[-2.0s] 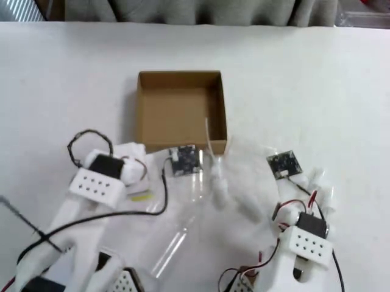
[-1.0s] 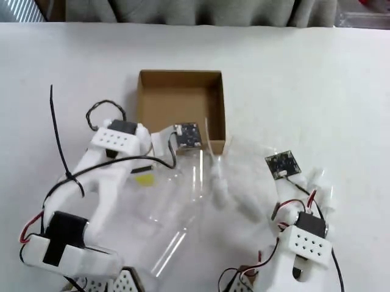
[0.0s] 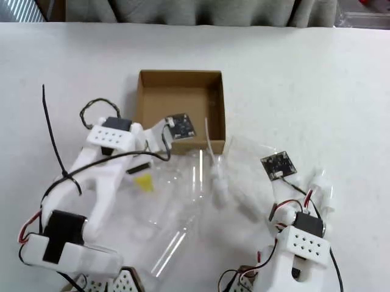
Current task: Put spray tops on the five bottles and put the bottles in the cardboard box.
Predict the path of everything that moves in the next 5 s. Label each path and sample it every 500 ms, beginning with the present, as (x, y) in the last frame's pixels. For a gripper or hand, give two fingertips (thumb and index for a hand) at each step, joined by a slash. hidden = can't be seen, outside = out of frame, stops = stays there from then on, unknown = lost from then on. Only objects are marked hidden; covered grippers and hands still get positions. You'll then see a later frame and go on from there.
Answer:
clear plastic bottle: (132, 189) (132, 189) (125, 177) (117, 165) (110, 153) (96, 147) (96, 145) stops
left gripper: (152, 192)/(122, 192) (153, 195)/(124, 195) (147, 180)/(114, 179) (140, 165)/(105, 163) (134, 150)/(95, 148) (116, 140)/(80, 143) (115, 139)/(79, 142) stops
right gripper: (281, 210)/(289, 208) (281, 210)/(289, 208) (283, 210)/(291, 208) (284, 210)/(293, 208) (286, 210)/(294, 209) (336, 202)/(352, 208) (342, 196)/(362, 207) (327, 196)/(349, 207) (321, 198)/(344, 208) (319, 201)/(337, 208) (333, 195)/(348, 202)

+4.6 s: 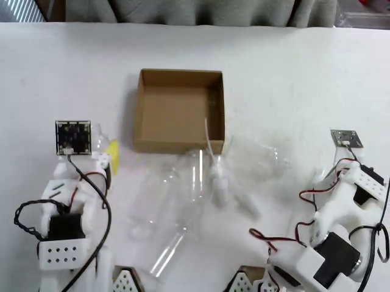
clear plastic bottle: (96, 145) (95, 143) (97, 140) (114, 131) (122, 142) (130, 152) (131, 153) stops
white spray top: hidden hidden hidden hidden hidden (306, 41) (233, 46) (160, 50) (130, 52) (126, 49) (127, 56)
left gripper: (116, 139)/(80, 142) (114, 136)/(78, 139) (118, 132)/(82, 134) (140, 123)/(105, 120) (148, 130)/(112, 128) (157, 138)/(119, 135) (157, 139)/(121, 136) (158, 140)/(123, 137) stops
right gripper: (319, 201)/(335, 208) (336, 193)/(351, 201) (353, 184)/(368, 192) (366, 172)/(385, 181) (329, 106)/(350, 111) (291, 41)/(316, 41) (219, 48)/(244, 42) (146, 56)/(172, 42) (117, 56)/(140, 43) (113, 52)/(136, 40) (115, 59)/(136, 47)

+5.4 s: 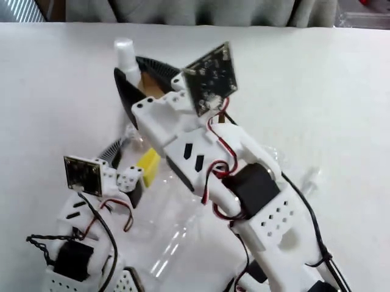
clear plastic bottle: (132, 155) (131, 156) (132, 156) (132, 156) (133, 155) (132, 155) (131, 156) (132, 156) (132, 156) (123, 149) (113, 140)
white spray top: (127, 64) (130, 80) (132, 98) (133, 116) (133, 118) (130, 118) (130, 119) (130, 119) (131, 119) (119, 113) (102, 106)
left gripper: (158, 142)/(123, 138) (157, 144)/(122, 138) (158, 143)/(123, 138) (158, 143)/(124, 137) (159, 143)/(123, 139) (158, 143)/(122, 140) (158, 144)/(122, 141) (158, 144)/(122, 141) (158, 144)/(122, 141) (149, 133)/(112, 134) (136, 119)/(99, 125)
right gripper: (115, 68)/(136, 57) (119, 84)/(138, 73) (124, 99)/(147, 83) (129, 113)/(155, 94) (156, 96)/(168, 90) (151, 98)/(156, 97) (143, 107)/(149, 104) (132, 85)/(137, 83) (122, 112)/(128, 109) (179, 133)/(185, 132) (252, 153)/(257, 154)

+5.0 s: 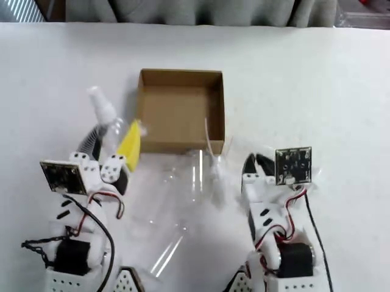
clear plastic bottle: (113, 140) (106, 124) (103, 99) (114, 68) (130, 65) (136, 64) (141, 64) (149, 68) (151, 77) stops
white spray top: (102, 106) (88, 99) (80, 70) (95, 29) (118, 28) (126, 27) (132, 28) (142, 35) (143, 46) stops
left gripper: (136, 119)/(99, 125) (129, 103)/(88, 111) (126, 75)/(82, 85) (136, 46)/(96, 52) (150, 45)/(116, 49) (156, 45)/(122, 48) (160, 47)/(127, 51) (165, 55)/(135, 58) (166, 61)/(138, 64) stops
right gripper: (252, 153)/(257, 154) (259, 171)/(264, 173) (260, 176)/(265, 177) stops
hand on the left: outside outside outside outside outside outside outside (101, 291)/(106, 285) (115, 289)/(111, 281) (108, 288)/(112, 274) (100, 289)/(110, 276)

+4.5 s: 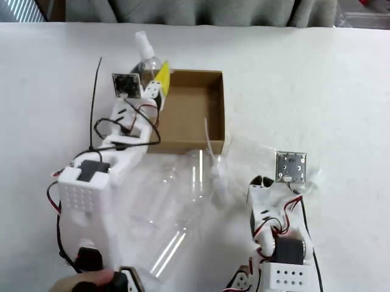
clear plastic bottle: (152, 76) (151, 76) (150, 77) (153, 79) (156, 81) (162, 85) (160, 85) stops
white spray top: (144, 46) (143, 47) (142, 47) (147, 50) (151, 52) (163, 57) (159, 56) (152, 57) stops
left gripper: (166, 60)/(139, 63) (165, 60)/(138, 64) (163, 60)/(137, 64) (170, 65)/(138, 66) (176, 70)/(139, 68) (185, 77)/(143, 71) (185, 76)/(140, 71) (185, 80)/(140, 74) (158, 81)/(131, 78) (131, 82)/(122, 83) (124, 116)/(115, 116)
hand on the left: (108, 288)/(112, 274) (100, 289)/(110, 276) (91, 290)/(108, 277) (98, 291)/(112, 282) (104, 291)/(115, 286) (108, 291)/(115, 288) outside outside outside outside outside

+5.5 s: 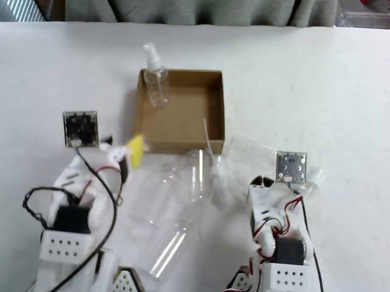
left gripper: (141, 135)/(111, 136) (134, 147)/(105, 146) (126, 158)/(99, 155) (124, 169)/(100, 163) (141, 176)/(118, 168) (145, 180)/(122, 171) (150, 184)/(123, 173) (159, 176)/(132, 166) (171, 184)/(143, 175) (177, 188)/(147, 180) (180, 188)/(149, 182)

